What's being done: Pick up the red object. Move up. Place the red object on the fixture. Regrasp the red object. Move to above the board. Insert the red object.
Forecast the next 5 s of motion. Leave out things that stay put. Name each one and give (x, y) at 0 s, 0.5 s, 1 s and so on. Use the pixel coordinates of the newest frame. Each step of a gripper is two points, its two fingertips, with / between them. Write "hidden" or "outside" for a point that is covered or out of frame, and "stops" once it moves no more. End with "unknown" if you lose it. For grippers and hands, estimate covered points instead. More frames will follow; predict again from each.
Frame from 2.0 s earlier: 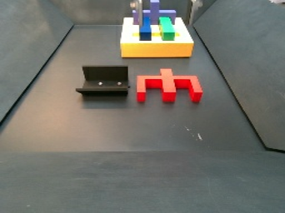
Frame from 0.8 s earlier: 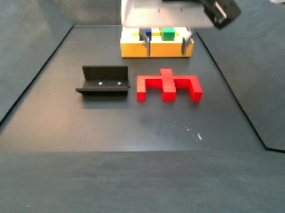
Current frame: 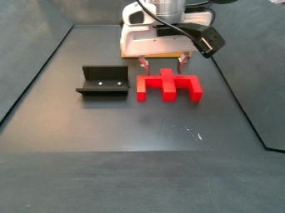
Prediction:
red three-pronged block: (169, 85) (169, 85) (169, 84) (170, 84) (169, 83) (168, 82) (172, 70) (161, 65) (138, 65) (118, 55) (105, 46)
gripper: (148, 74)/(177, 72) (149, 79)/(178, 77) (151, 79)/(180, 77) (158, 77)/(171, 76) (156, 76)/(170, 76) (157, 77)/(171, 76) (159, 64)/(173, 63) (150, 58)/(165, 58) (132, 55)/(146, 57) (113, 45)/(128, 47) (97, 28)/(113, 30)

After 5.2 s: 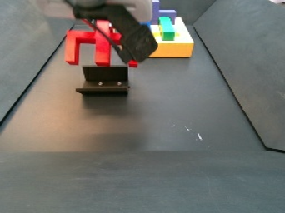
red three-pronged block: (102, 44) (100, 66) (99, 68) (98, 71) stops
gripper: (95, 28)/(111, 29) (91, 49)/(106, 49) (89, 53)/(104, 53) (80, 51)/(113, 51) (73, 31)/(108, 31) (71, 29)/(107, 26) (67, 24)/(102, 23) (66, 28)/(103, 29) (73, 43)/(108, 45) (80, 60)/(113, 61) (83, 60)/(115, 61)

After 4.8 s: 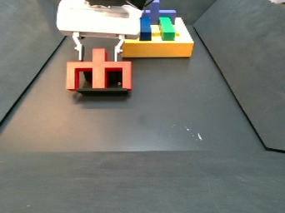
red three-pronged block: (99, 72) (100, 72) (101, 71) (98, 70) (98, 69) (91, 38) (82, 0) hidden hidden hidden hidden
gripper: (81, 60)/(114, 62) (83, 60)/(115, 61) (94, 59)/(108, 60) (92, 58)/(106, 59) (92, 59)/(106, 59) (83, 23)/(100, 24) outside outside outside outside outside

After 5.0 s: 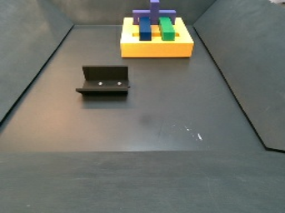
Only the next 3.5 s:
red three-pronged block: hidden (153, 1) (158, 8) (158, 12) (158, 18) (158, 21) stops
gripper: outside outside outside (152, 3)/(164, 3) (151, 9)/(163, 8) (151, 12)/(162, 12) (151, 13)/(162, 12) (149, 17)/(161, 17)

